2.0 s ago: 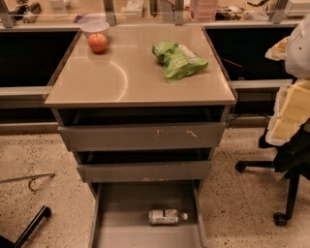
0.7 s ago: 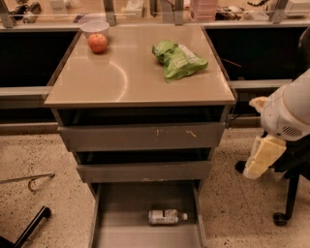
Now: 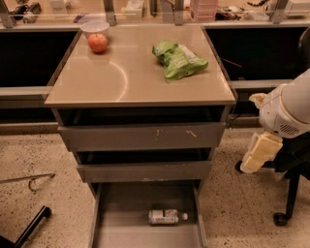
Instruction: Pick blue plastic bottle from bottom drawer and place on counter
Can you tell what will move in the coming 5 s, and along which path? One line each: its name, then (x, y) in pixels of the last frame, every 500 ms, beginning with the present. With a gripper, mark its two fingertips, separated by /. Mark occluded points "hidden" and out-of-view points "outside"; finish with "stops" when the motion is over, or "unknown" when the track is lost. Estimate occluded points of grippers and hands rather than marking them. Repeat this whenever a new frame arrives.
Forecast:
robot gripper: (249, 98)/(244, 170) (225, 122)/(221, 187) (208, 137)/(204, 198) (197, 149)/(193, 207) (192, 163)/(186, 219) (188, 171)/(184, 226) (182, 179)/(179, 231) (180, 186)/(175, 234) (180, 188)/(174, 234) (174, 192)/(169, 234) (170, 199)/(163, 237)

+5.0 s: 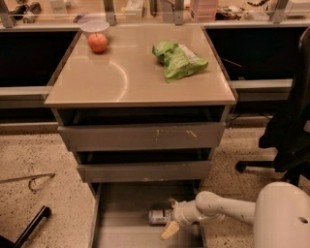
clear plastic bottle with label: (167, 217) (167, 217) (167, 217) (167, 217) (166, 217) (165, 217) (164, 217) (164, 214) (163, 212) (162, 210) (157, 204)
robot gripper: (170, 199)/(163, 237) (169, 199)/(163, 236) (168, 199)/(161, 234) (169, 199)/(162, 232) (170, 201)/(162, 232) (168, 204)/(161, 230) (165, 208)/(160, 225) (164, 206)/(161, 223) (163, 204)/(160, 222) (163, 202)/(160, 221) (158, 195)/(156, 215)

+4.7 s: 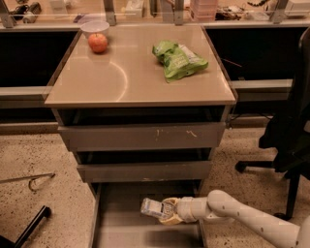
clear plastic bottle with label: (162, 210) (155, 201) (148, 193) (143, 180) (144, 160) (147, 129) (148, 119) (148, 88) (146, 66) (139, 69) (133, 72)
robot gripper: (162, 201)/(159, 220) (156, 192)/(154, 213) (150, 182)/(148, 205) (146, 169)/(144, 193) (146, 148)/(145, 174) (151, 115)/(149, 144) (151, 105)/(150, 134) (151, 73)/(148, 103) (149, 52)/(147, 81) (143, 56)/(141, 83) (136, 59)/(136, 85)

